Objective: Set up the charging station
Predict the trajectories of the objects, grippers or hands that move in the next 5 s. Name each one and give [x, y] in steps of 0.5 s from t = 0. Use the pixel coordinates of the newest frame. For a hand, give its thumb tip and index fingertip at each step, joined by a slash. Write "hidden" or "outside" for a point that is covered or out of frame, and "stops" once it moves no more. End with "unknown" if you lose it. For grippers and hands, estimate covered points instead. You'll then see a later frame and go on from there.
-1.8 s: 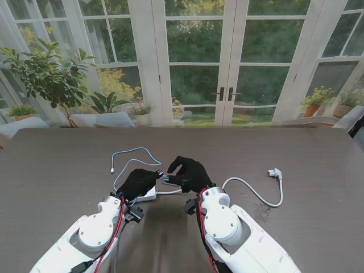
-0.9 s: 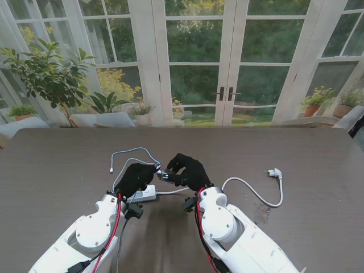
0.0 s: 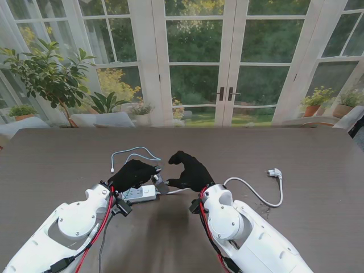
grey charger adapter: [160, 185] [156, 185] [155, 185] [154, 185] [153, 185] [152, 187] [152, 186] [151, 185] [149, 185] [147, 186] [146, 187]
left hand: [160, 169]/[157, 167] [159, 173]/[156, 169] [158, 174]/[156, 171] [157, 174]/[155, 171] [158, 173]/[155, 171] [158, 175]/[155, 172] [156, 173]/[153, 172] [154, 171]/[150, 173] [148, 165]/[144, 171] [137, 157]/[134, 162] [124, 156]/[122, 156]
right hand: [166, 183]/[169, 163] [159, 189]/[162, 163] [154, 193]/[157, 166] [153, 193]/[154, 168] [152, 192]/[151, 170] [150, 193]/[150, 171] [149, 193]/[151, 171] [148, 193]/[151, 170] [147, 193]/[150, 173] [145, 194]/[148, 177] [144, 194]/[147, 178]

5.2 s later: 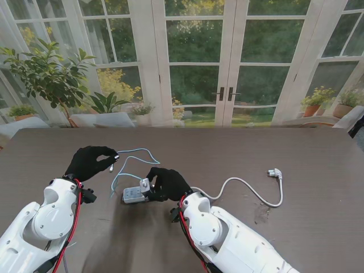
grey charger adapter: [146, 187] [145, 184] [144, 179] [144, 175] [144, 173] [143, 174] [141, 175] [139, 178] [138, 181] stops
light blue USB cable: [132, 164] [132, 164] [132, 161] [133, 156] [135, 154] stops
left hand: [118, 158]/[117, 154] [112, 172]/[111, 168] [116, 190]/[115, 186] [121, 199]/[124, 186] [124, 200]/[131, 180] [126, 200]/[135, 181] [128, 201]/[137, 183] [130, 201]/[137, 184] [132, 201]/[137, 185] stops
right hand: [144, 195]/[147, 178] [144, 191]/[147, 175] [142, 187]/[146, 171] [142, 183]/[146, 167] [142, 181]/[146, 165] [141, 182]/[145, 166] [140, 183]/[144, 168] [139, 185]/[142, 170] [138, 188]/[141, 172] [138, 190]/[141, 174] [139, 191]/[141, 175]

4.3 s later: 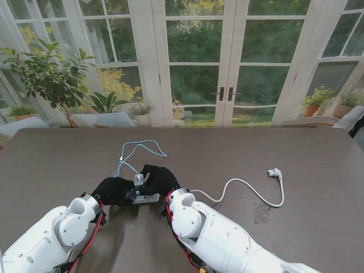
grey charger adapter: [139, 182] [140, 183] [140, 184] [140, 184] [139, 185] [139, 185] [139, 186] [138, 186] [138, 187] [138, 188] [142, 190]
right hand: [138, 189]/[141, 173] [139, 191]/[141, 174] [139, 192]/[141, 175] [139, 193]/[140, 176] [139, 194]/[140, 177] [139, 195]/[139, 177] [139, 195]/[139, 177] [138, 196]/[139, 178] [138, 196]/[139, 178] [138, 196]/[138, 179] [141, 197]/[140, 180]

